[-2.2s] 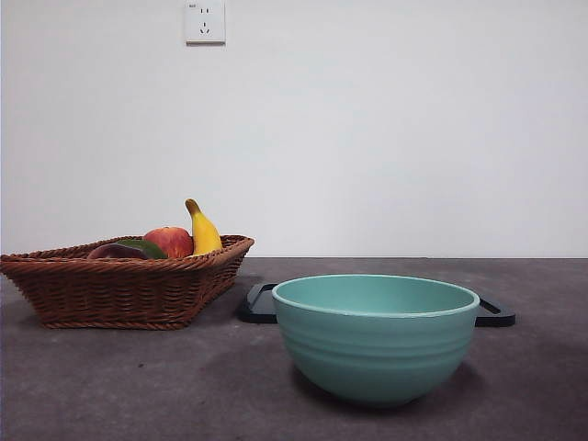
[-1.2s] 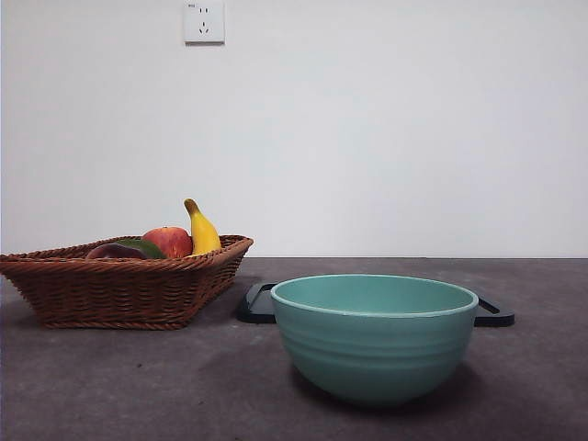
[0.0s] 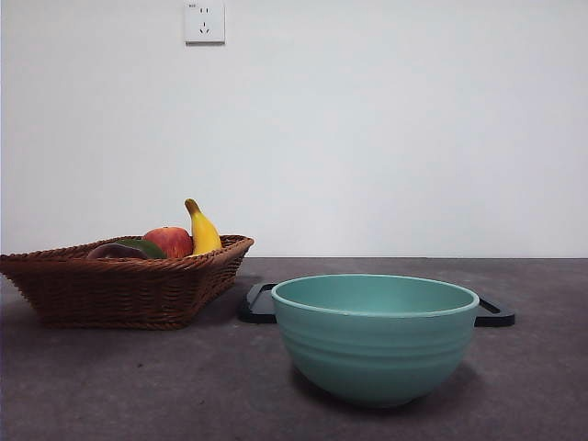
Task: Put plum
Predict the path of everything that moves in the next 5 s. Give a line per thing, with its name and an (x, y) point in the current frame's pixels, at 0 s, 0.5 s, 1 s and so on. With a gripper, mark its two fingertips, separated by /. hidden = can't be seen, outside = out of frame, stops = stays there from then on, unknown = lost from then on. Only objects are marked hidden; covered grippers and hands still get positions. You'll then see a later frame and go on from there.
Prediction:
dark purple plum: (117, 269) (117, 269) (117, 269) (117, 269) (117, 269) (120, 266) (175, 172) (323, 91) (368, 259) (367, 324) (363, 327)
left gripper: outside outside outside (69, 177)/(143, 151) (89, 243)/(158, 233) (95, 267)/(145, 262) (144, 180)/(187, 158) (287, 117)/(339, 66) (327, 261)/(385, 251) (332, 322)/(393, 321) (302, 234)/(362, 221)

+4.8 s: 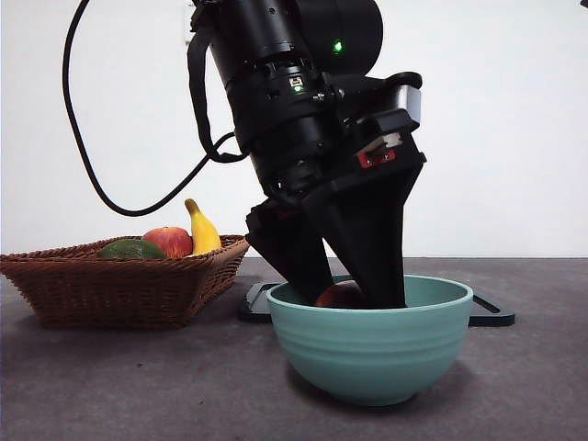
dark purple plum: (361, 326) (365, 327) (368, 328) (368, 328) (368, 328) (368, 328) (368, 328) (368, 328) (368, 328) (367, 327) (356, 307)
teal ribbed bowl: (369, 338) (373, 338) (375, 338) (375, 338) (375, 338) (375, 338) (375, 338) (375, 338) (375, 338) (373, 337) (365, 319)
left gripper: (331, 322)/(397, 322) (266, 126)/(320, 97) (165, 54)/(209, 4) (78, 130)/(119, 45) stops
right gripper: outside outside outside outside (573, 52)/(586, 110) (479, 93)/(537, 152) (422, 197)/(479, 227) (398, 264)/(447, 278) (397, 298)/(432, 300) (409, 310)/(425, 308) (411, 292)/(424, 291)

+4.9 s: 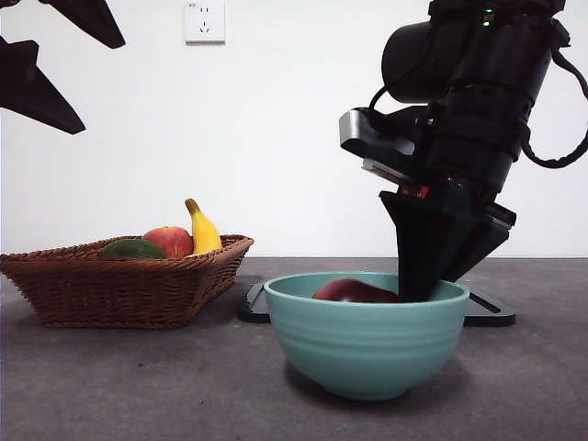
dark purple plum: (358, 322) (350, 252) (373, 187) (364, 213) (359, 245) (358, 265) stops
teal ribbed bowl: (367, 333) (362, 263) (379, 198) (371, 224) (367, 255) (365, 274) stops
right gripper: (412, 307)/(425, 305) (409, 237)/(421, 235) (423, 181)/(433, 182) (411, 208)/(421, 209) (407, 239)/(417, 240) (406, 259)/(415, 260) (402, 260)/(417, 262) (398, 213)/(422, 216) (421, 89)/(445, 98) (473, 12)/(499, 29) (529, 26)/(553, 53)

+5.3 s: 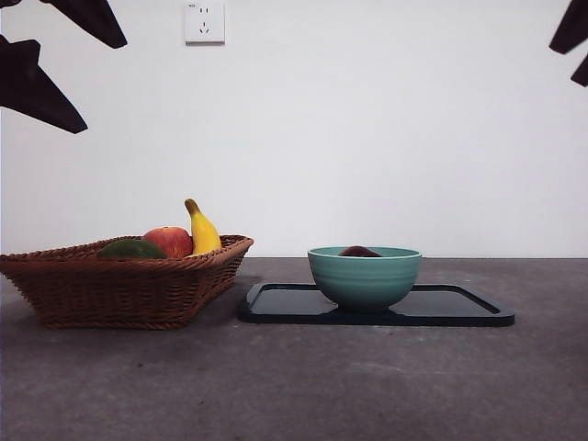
dark purple plum: (359, 267) (359, 267) (359, 267) (359, 267) (359, 267) (359, 267) (359, 267) (359, 267) (359, 267) (362, 245) (350, 127)
left gripper: (83, 130)/(123, 45) (83, 130)/(123, 45) (88, 128)/(129, 43) (123, 102)/(169, 29) (206, 61)/(258, 21) (314, 137)/(369, 107) (333, 218)/(391, 202) (334, 249)/(393, 240) (332, 266)/(387, 263) (338, 248)/(390, 244) (326, 130)/(380, 121)
right gripper: (556, 51)/(576, 83) (554, 53)/(574, 85) (554, 53)/(574, 85) (554, 53)/(574, 85) (555, 43)/(575, 71) (558, 0)/(579, 14) outside outside outside outside outside

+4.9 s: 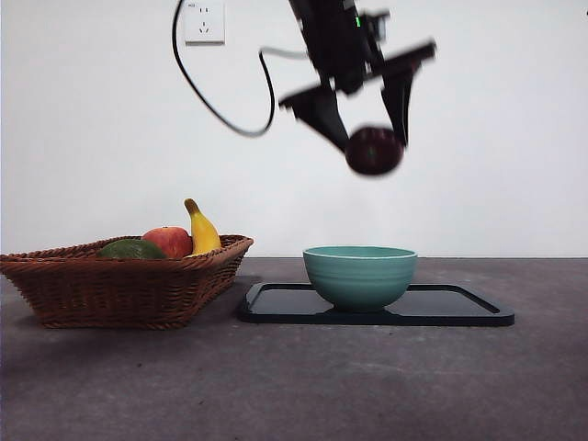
dark purple plum: (374, 151) (258, 36) (220, 0) hidden hidden (112, 9) (112, 90) (112, 222) (117, 264) (126, 267) (127, 266)
left gripper: (349, 153)/(404, 145) (234, 37)/(286, 28) outside outside outside (75, 5)/(152, 6) (80, 87)/(151, 87) (87, 222)/(149, 221) (94, 265)/(151, 263) (97, 182)/(167, 165) (60, 86)/(107, 28)

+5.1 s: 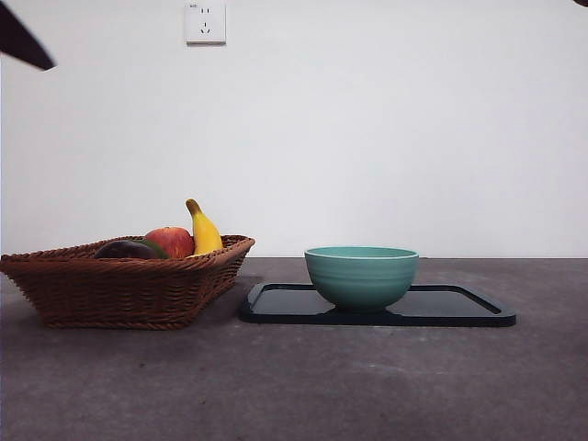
teal ribbed bowl: (361, 277) (361, 277) (361, 277) (361, 277) (361, 277) (361, 277) (376, 192) (389, 145) (396, 223) (394, 310) (388, 336)
right gripper: outside (557, 0)/(578, 8) (477, 32)/(514, 60) (412, 148)/(457, 166) (390, 245)/(433, 255) (402, 264)/(416, 267) (422, 180)/(432, 183) (442, 127)/(456, 133) (449, 203)/(465, 206) (441, 290)/(457, 289) (435, 311)/(452, 308)

